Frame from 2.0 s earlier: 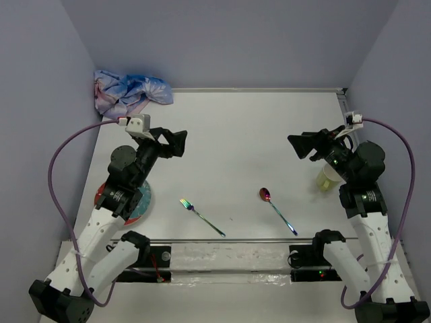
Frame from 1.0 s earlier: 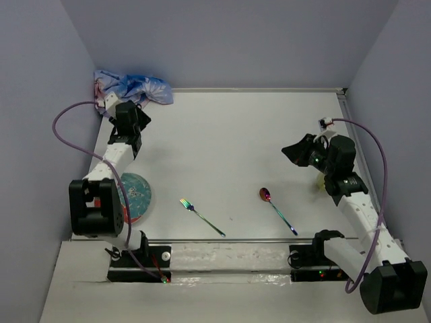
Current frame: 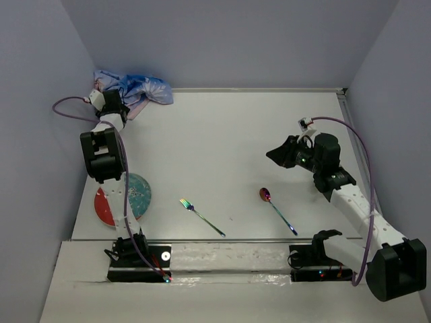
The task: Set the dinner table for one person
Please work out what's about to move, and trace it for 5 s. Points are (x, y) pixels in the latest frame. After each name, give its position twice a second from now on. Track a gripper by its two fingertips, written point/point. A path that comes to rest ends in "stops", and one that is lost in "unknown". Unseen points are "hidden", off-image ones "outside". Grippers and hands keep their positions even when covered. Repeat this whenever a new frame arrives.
blue printed cloth placemat: (129, 92) (129, 92) (129, 92) (131, 95) (176, 106) (201, 115) (213, 121) (216, 122) stops
robot's left gripper: (116, 120)/(122, 111) (119, 119)/(122, 114) (121, 118)/(121, 118) (156, 108)/(156, 108) (215, 92)/(215, 92) (252, 115)/(252, 114) (241, 131)/(257, 127) (177, 145)/(190, 137) (165, 138)/(178, 129) (171, 126)/(182, 119) (172, 119)/(181, 115)
robot's right gripper: (265, 154)/(267, 153) (265, 153)/(266, 153) (265, 153)/(268, 152) (268, 149)/(273, 148) (271, 151)/(276, 150) (270, 151)/(277, 152) (279, 147)/(286, 148) (258, 161)/(269, 163) (254, 158)/(264, 160) (259, 156)/(259, 156) (264, 152)/(264, 152)

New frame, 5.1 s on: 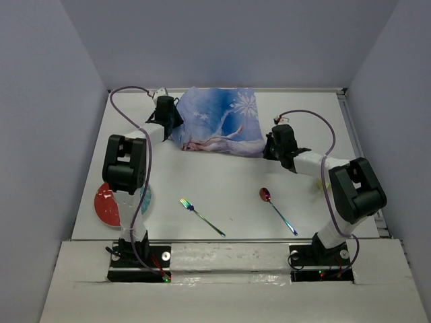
blue printed cloth placemat: (219, 122) (214, 124) (217, 132) (221, 141) (222, 145) (222, 145) (222, 145) (226, 140) (231, 142) (224, 95) (221, 121)
robot's left gripper: (175, 120)/(179, 118) (163, 116)/(163, 116) (152, 166)/(165, 153) (151, 177)/(166, 164) (163, 184)/(174, 176) (168, 184)/(180, 177) (173, 174)/(173, 174) (162, 120)/(162, 120) (159, 87)/(159, 87) (147, 66)/(147, 66) (161, 143)/(161, 143)
robot's right gripper: (264, 151)/(264, 151) (267, 138)/(267, 138) (280, 152)/(280, 152) (286, 135)/(286, 135) (282, 137)/(282, 137) (280, 137)/(280, 137) (280, 137)/(280, 137) (294, 118)/(294, 118) (311, 89)/(311, 89) (310, 60)/(310, 60) (292, 134)/(292, 134)

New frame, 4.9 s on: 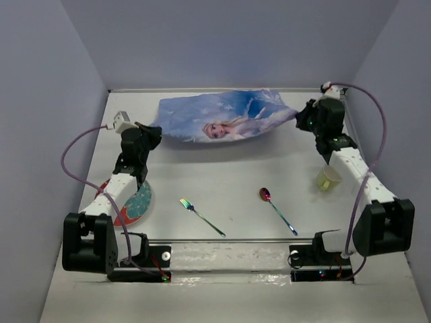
blue printed cloth placemat: (222, 116) (217, 137) (219, 141) (220, 143) stops
robot's left gripper: (158, 127)/(158, 127) (164, 160)/(164, 160) (161, 168)/(164, 166) (156, 174)/(165, 165) (157, 164)/(168, 156) (166, 173)/(178, 165) (163, 174)/(176, 165) (173, 151)/(186, 145) (140, 127)/(160, 125) (134, 135)/(157, 133) (137, 136)/(160, 136)
robot's right gripper: (298, 115)/(298, 115) (289, 153)/(289, 153) (291, 165)/(291, 165) (292, 167)/(293, 168) (293, 158)/(293, 158) (282, 168)/(282, 168) (282, 172)/(284, 173) (257, 160)/(260, 161) (186, 175)/(191, 173) (153, 197)/(160, 196) (144, 199)/(150, 199)

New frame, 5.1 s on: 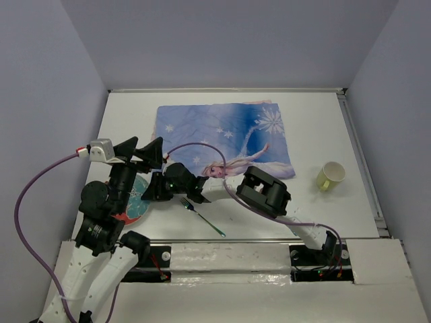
red and teal plate: (123, 200) (121, 201) (154, 172) (193, 139) (213, 131) (215, 140) stops
pale yellow mug: (330, 176) (330, 176) hidden hidden hidden hidden (330, 176) (330, 176) (330, 176) (320, 162) (282, 114)
robot's left gripper: (137, 136)/(160, 136) (138, 136)/(161, 136) (118, 139)/(142, 136) (122, 138)/(146, 134) (129, 137)/(153, 134) (130, 137)/(154, 134) (130, 137)/(154, 135) (136, 138)/(159, 138) (139, 138)/(162, 140) stops
robot's right gripper: (142, 199)/(148, 199) (144, 200)/(144, 200) (162, 193)/(162, 193) (205, 140)/(205, 140) (231, 137)/(231, 137) (229, 142)/(233, 145) (248, 133)/(258, 137) (322, 148)/(331, 154) (321, 163)/(329, 167) (322, 153)/(322, 153) (273, 99)/(273, 99)

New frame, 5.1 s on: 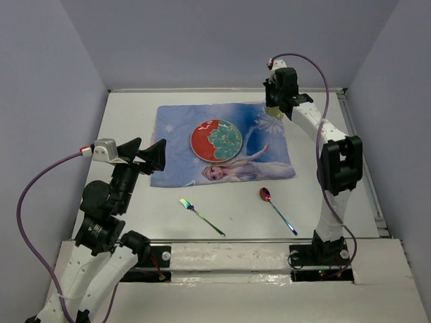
iridescent fork: (201, 216) (201, 216) (201, 216) (201, 216) (198, 214) (193, 212) (182, 161) (180, 142) (181, 144) stops
robot's right gripper: (269, 98)/(269, 98) (262, 105)/(262, 105) (252, 100)/(269, 96) (209, 190)/(216, 185) (198, 219)/(204, 214) (195, 216)/(195, 216) (180, 150)/(180, 150) (181, 142)/(181, 142) (181, 146)/(183, 146) (176, 145)/(185, 145) (229, 182)/(238, 181)

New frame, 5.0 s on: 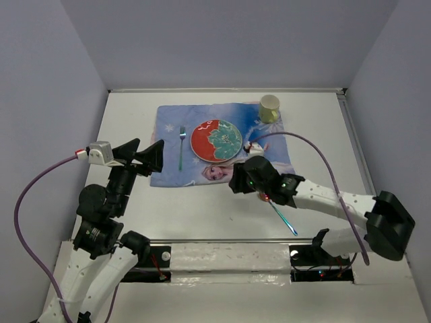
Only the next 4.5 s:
iridescent spoon: (276, 209) (276, 209) (276, 209) (268, 191) (255, 165) (251, 144) (252, 138) stops
robot's right gripper: (229, 183)/(238, 181) (266, 212)/(280, 214) (273, 203)/(282, 203) (270, 206)/(270, 206) (257, 176)/(257, 176) (251, 131)/(251, 131) (252, 134)/(252, 134) (249, 135)/(254, 135) (244, 118)/(248, 118) (269, 156)/(285, 146)

